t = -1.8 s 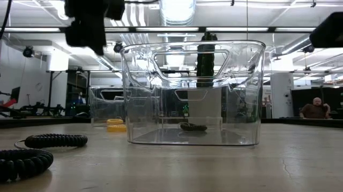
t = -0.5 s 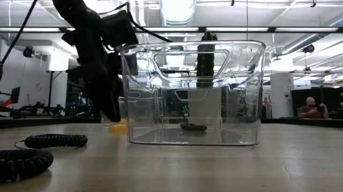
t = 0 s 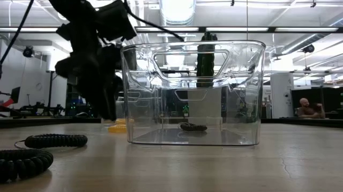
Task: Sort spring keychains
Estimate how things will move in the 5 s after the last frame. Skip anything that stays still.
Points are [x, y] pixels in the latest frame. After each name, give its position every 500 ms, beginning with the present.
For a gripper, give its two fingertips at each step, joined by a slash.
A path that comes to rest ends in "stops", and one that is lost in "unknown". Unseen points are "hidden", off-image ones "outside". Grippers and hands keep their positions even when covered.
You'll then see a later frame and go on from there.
yellow spring keychain: [119, 129] [117, 129] [111, 122] [120, 107] [129, 93] [131, 104] [134, 115] [137, 123] stops
black spring keychain: [54, 141] [54, 141] [54, 141] [54, 141] [54, 141] [54, 141] [54, 141] [54, 141] [52, 140] [46, 139] [68, 114]
robot's left gripper: [113, 118]/[109, 118] [113, 132]/[109, 133] [110, 116]/[110, 116] [129, 53]/[129, 53] [128, 85]/[128, 85] [119, 72]/[122, 70] [102, 40]/[105, 31] [76, 91]/[79, 87] [51, 126]/[48, 126] [47, 141]/[46, 142] [60, 96]/[60, 96]

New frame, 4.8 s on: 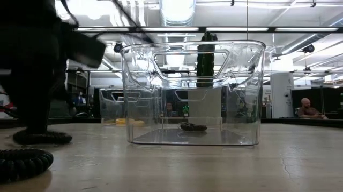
black spring keychain: [42, 138] [108, 77] [163, 41] [172, 101] [175, 125] stops
black spring keychain: [19, 165] [19, 165] [19, 165] [19, 165] [19, 165] [19, 165] [19, 164] [39, 134] [94, 63] [154, 15] [182, 105]
robot's left gripper: [41, 131]/[41, 131] [92, 48]/[92, 48] [160, 34]/[161, 33] [154, 9]/outside [65, 20]/outside [39, 97]/[30, 83] [19, 158]/outside [23, 161]/[22, 161] [29, 32]/[29, 32] [155, 18]/[155, 18] [160, 28]/[166, 17]

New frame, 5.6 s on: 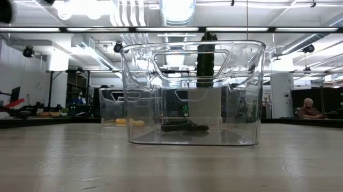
yellow spring keychain: hidden hidden hidden hidden hidden hidden [141, 80] [153, 125] [156, 126] stops
robot's left gripper: outside outside outside outside [64, 35]/[64, 35] [118, 24]/[119, 24] [139, 54]/[143, 49] [136, 48]/[140, 45] [131, 52]/[135, 47] [111, 79]/[112, 75] [129, 86]/[126, 85]

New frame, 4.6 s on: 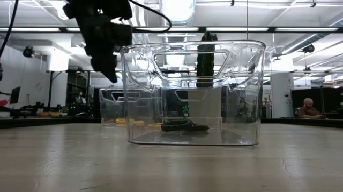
robot's left gripper: [114, 81]/[114, 78] [130, 88]/[127, 86] [138, 100]/[135, 101] [147, 109]/[147, 109] [153, 116]/[153, 116] [149, 120]/[149, 120] [147, 117]/[147, 117] [151, 120]/[151, 120] [154, 123]/[154, 123] [153, 122]/[153, 122] [150, 128]/[150, 128]

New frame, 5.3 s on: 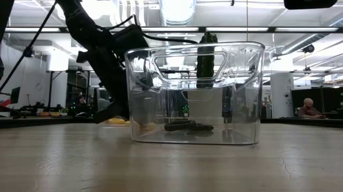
yellow spring keychain: [133, 123] [123, 123] [123, 125] [124, 124] [123, 125] [123, 125] [125, 124] [125, 123] [123, 124] [122, 125] [119, 124]
yellow spring keychain: [147, 126] [136, 128] [129, 130] [119, 131] stops
yellow spring keychain: [116, 121] [103, 118] [102, 122] [101, 123] [101, 123] [102, 123] [104, 121] [103, 118] [106, 120] stops
clear plastic bin: [129, 107] [118, 106] [116, 106] [113, 106] [113, 106] [115, 106] [117, 105] [117, 104] [116, 105] stops
robot's left gripper: [143, 127]/[143, 127] [131, 130]/[131, 130] [129, 125]/[129, 125] [116, 121]/[116, 121] [90, 104]/[90, 104] [106, 116]/[100, 117] [112, 121]/[106, 123] [113, 122]/[105, 124] [103, 102]/[95, 103] [110, 108]/[102, 109] [119, 123]/[113, 126]

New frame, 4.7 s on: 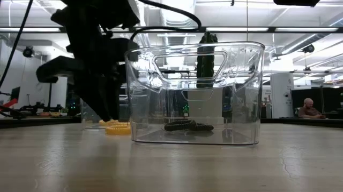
yellow spring keychain: [118, 131] [118, 131] [118, 131] [118, 131] [115, 131] [102, 90] [112, 83] [120, 113] [121, 123] stops
robot's left gripper: [113, 118]/[106, 120] [107, 123]/[101, 126] [110, 113]/[102, 115] [112, 126]/[106, 129] [108, 132]/[106, 133] [96, 97]/[96, 97] [117, 62]/[117, 62] [121, 73]/[123, 70] [118, 25]/[118, 17] [99, 24]/[97, 14] [102, 26]/[98, 17]
robot's right gripper: outside outside outside outside outside outside outside outside/[203, 1] outside [219, 8]/[219, 11] [248, 34]/[247, 37]

